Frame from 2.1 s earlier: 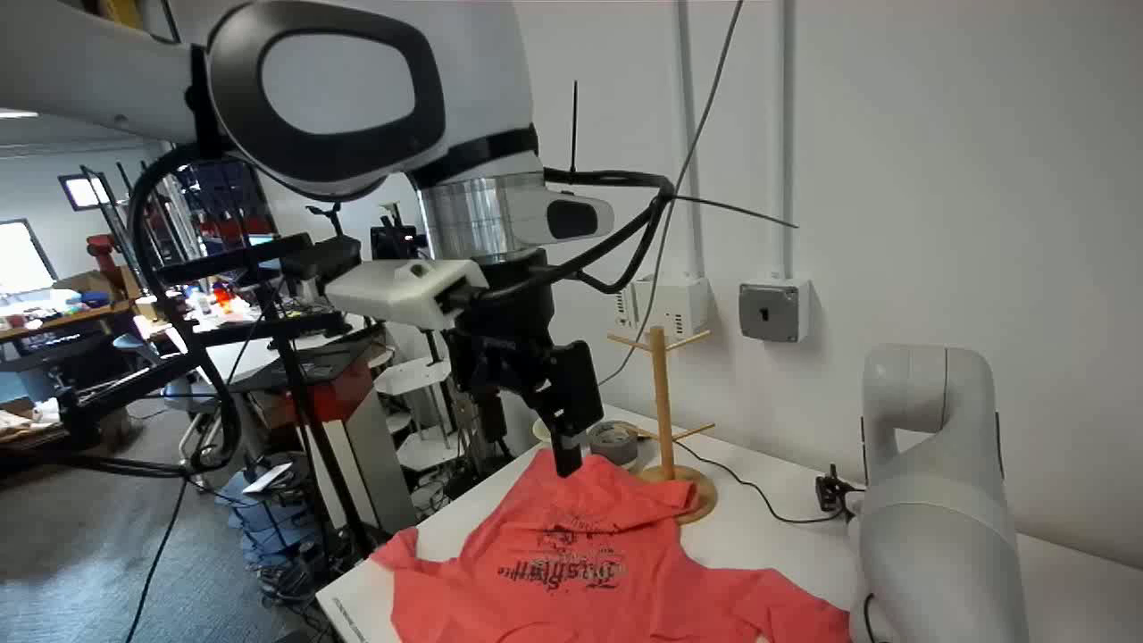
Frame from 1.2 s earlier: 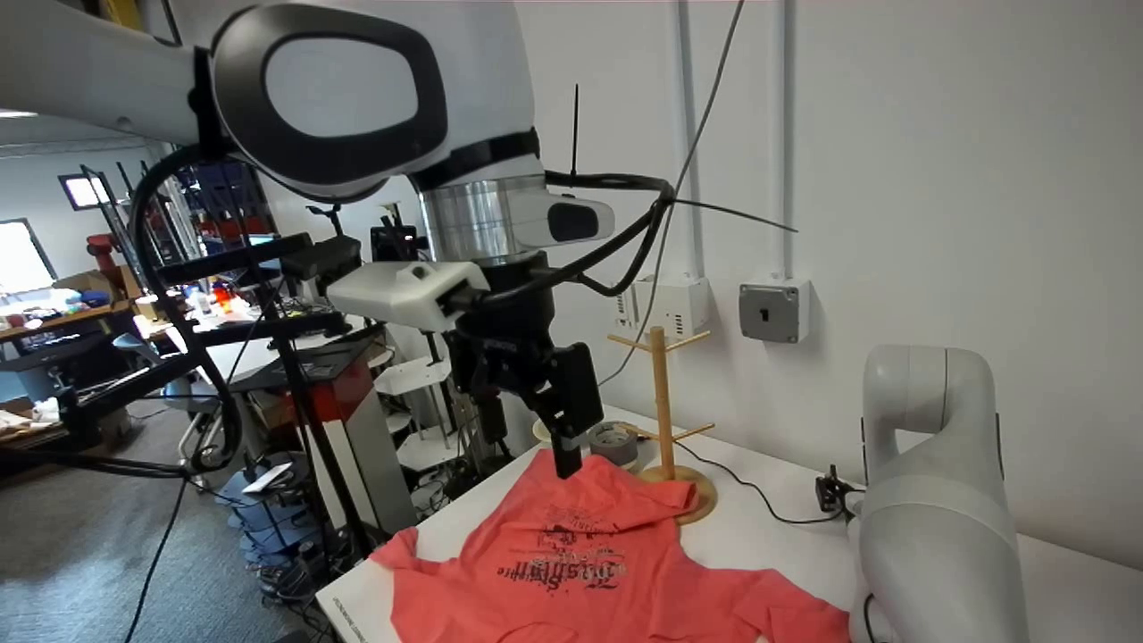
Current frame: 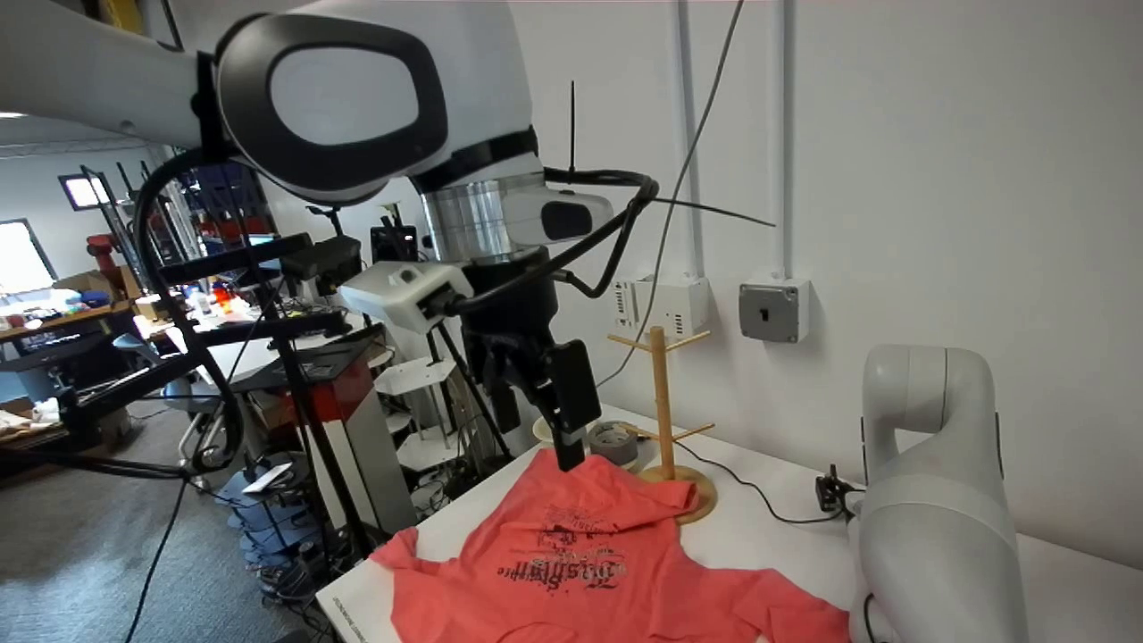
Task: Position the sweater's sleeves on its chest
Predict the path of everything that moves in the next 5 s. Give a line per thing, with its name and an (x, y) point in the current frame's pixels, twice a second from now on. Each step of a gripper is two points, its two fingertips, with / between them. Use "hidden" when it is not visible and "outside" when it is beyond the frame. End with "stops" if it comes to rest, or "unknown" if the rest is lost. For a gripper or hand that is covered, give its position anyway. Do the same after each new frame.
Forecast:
gripper: (573, 465)/(515, 432) (589, 466)/(537, 439) (621, 489)/(573, 457) (618, 520)/(571, 486) (660, 549)/(618, 510) (658, 553)/(617, 513) (672, 594)/(637, 546) (709, 613)/(683, 558) (704, 615)/(680, 561) (713, 629)/(694, 573) outside/(739, 586)

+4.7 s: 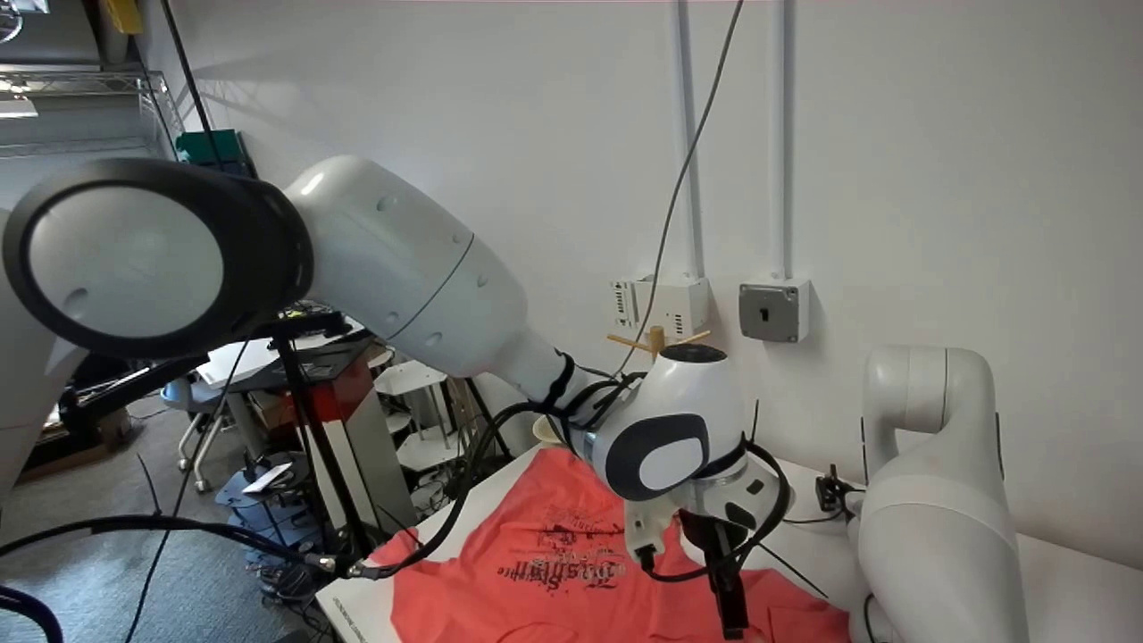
red printed sweater: (575, 572) (575, 572) (575, 572) (575, 572) (575, 572) (575, 571) (570, 568) (559, 565) stops
gripper: (733, 637)/(717, 579) outside/(756, 590) outside/(790, 610) outside/(807, 624) outside/(815, 636) (828, 626)/(827, 623) (788, 554)/(787, 551) (685, 520)/(684, 517) (598, 514)/(597, 511) (557, 531)/(551, 520) (550, 546)/(532, 512)

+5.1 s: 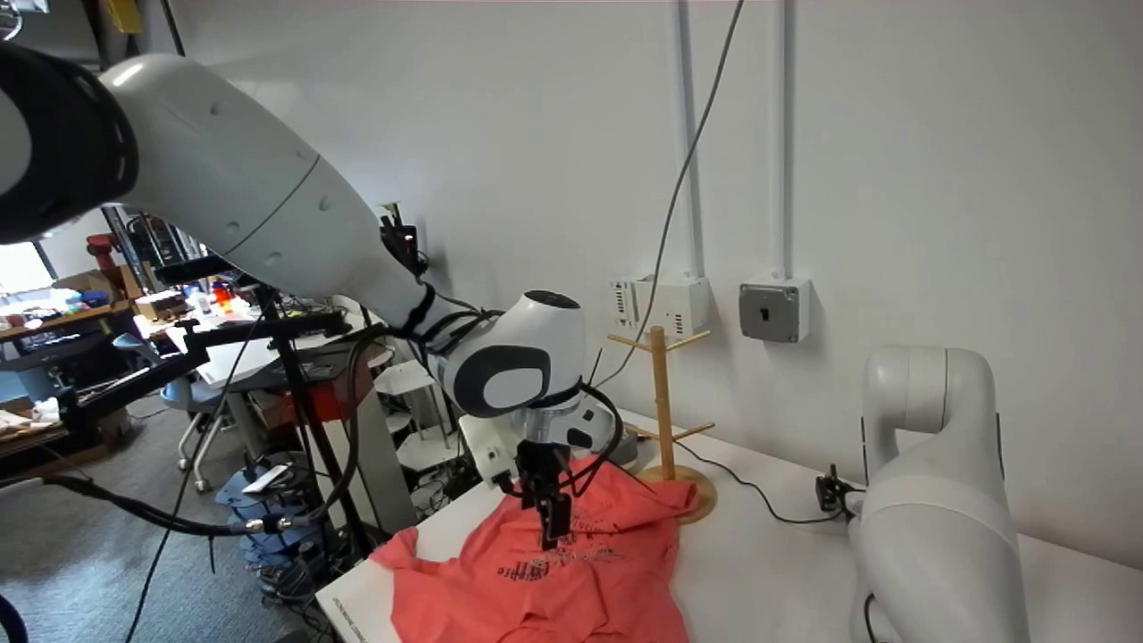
gripper: (550, 547)/(530, 510) (528, 556)/(504, 517) (525, 556)/(501, 517) (491, 541)/(465, 506) (429, 541)/(402, 505) (412, 548)/(384, 512) (397, 549)/(370, 513) (404, 557)/(378, 521) (414, 579)/(387, 542) (424, 587)/(400, 554) (425, 577)/(416, 566)

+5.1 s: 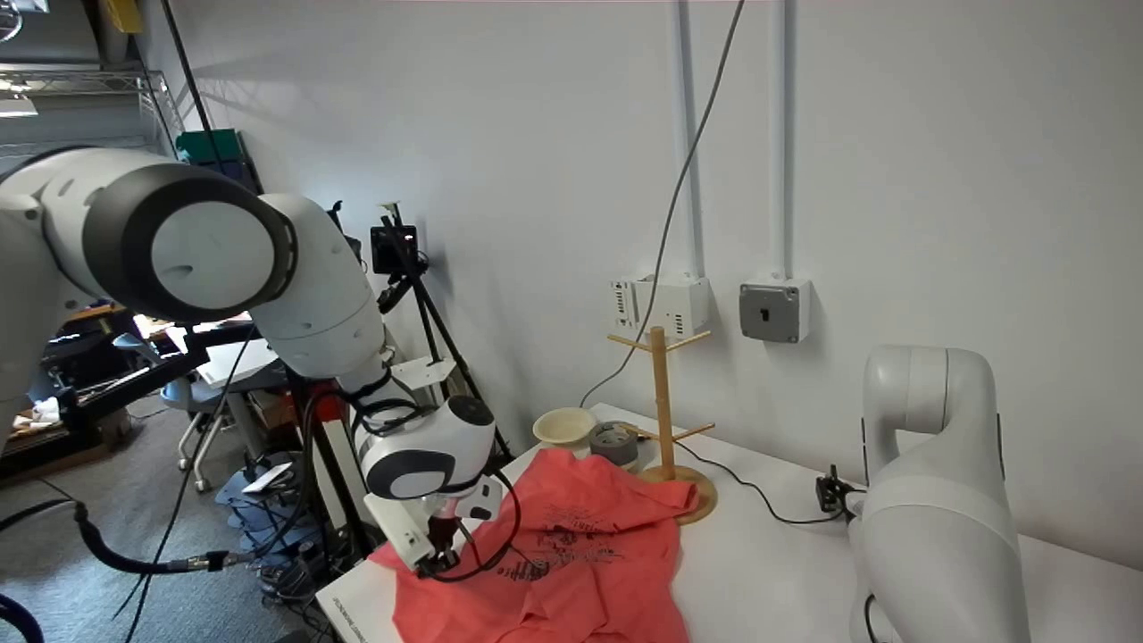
gripper: (423, 573)/(420, 568) (419, 558)/(419, 557) (457, 536)/(457, 535) (487, 554)/(477, 544) (468, 553)/(442, 525) (420, 540)/(394, 503) (407, 558)/(387, 516) (411, 564)/(393, 521) (417, 577)/(400, 534) (435, 567)/(417, 527) (440, 555)/(430, 537)

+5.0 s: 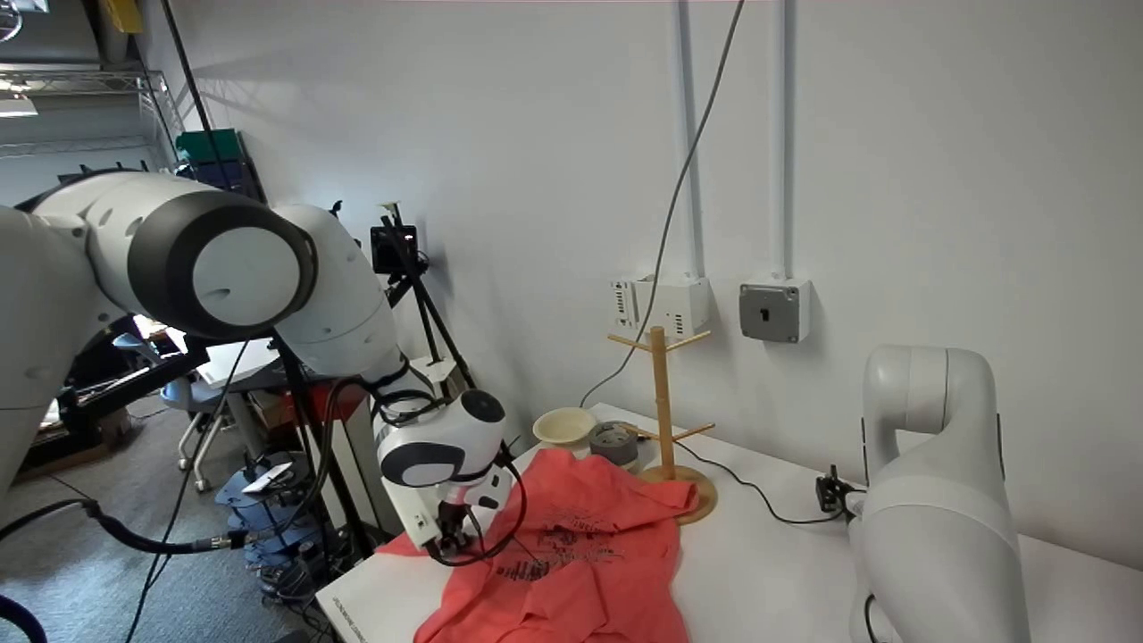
gripper: (440, 555)/(430, 537) (431, 538)/(431, 537) (444, 495)/(443, 494) (473, 480)/(472, 477) (488, 511)/(480, 486) (453, 519)/(439, 476) (424, 519)/(408, 478) (418, 526)/(400, 488) (438, 545)/(413, 512) (447, 535)/(416, 509) (448, 534)/(415, 511)

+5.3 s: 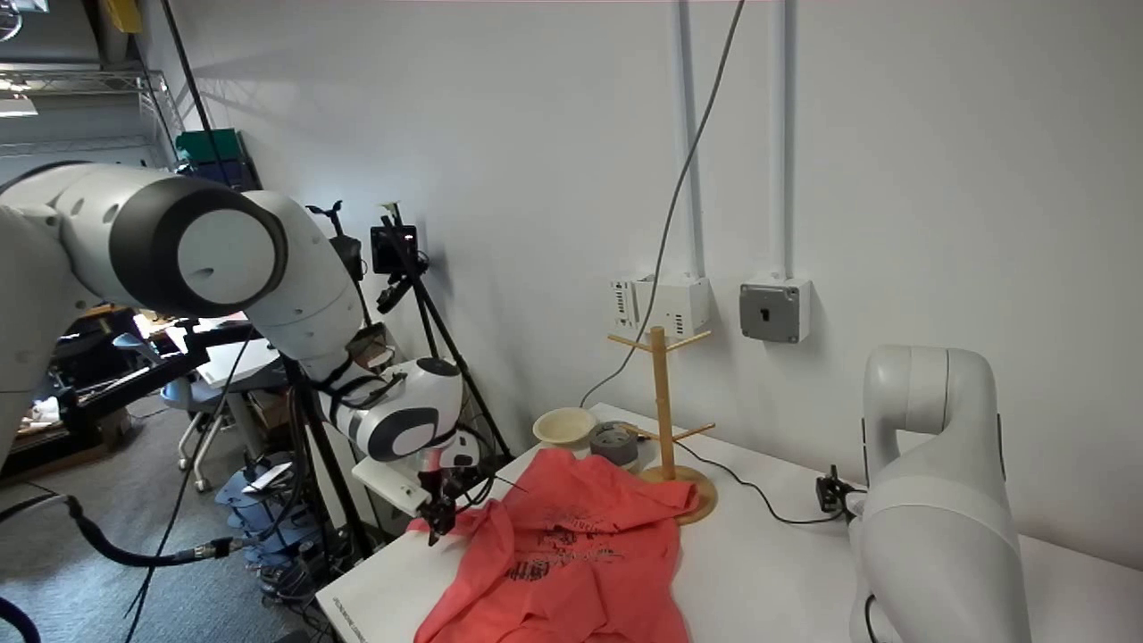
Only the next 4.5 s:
gripper: (433, 540)/(399, 517) (429, 522)/(391, 500) (442, 500)/(403, 485) (453, 533)/(410, 524) (459, 534)/(415, 531) (454, 532)/(411, 528) (457, 516)/(414, 514) (461, 523)/(418, 524) (464, 526)/(431, 527) (461, 523)/(453, 523)

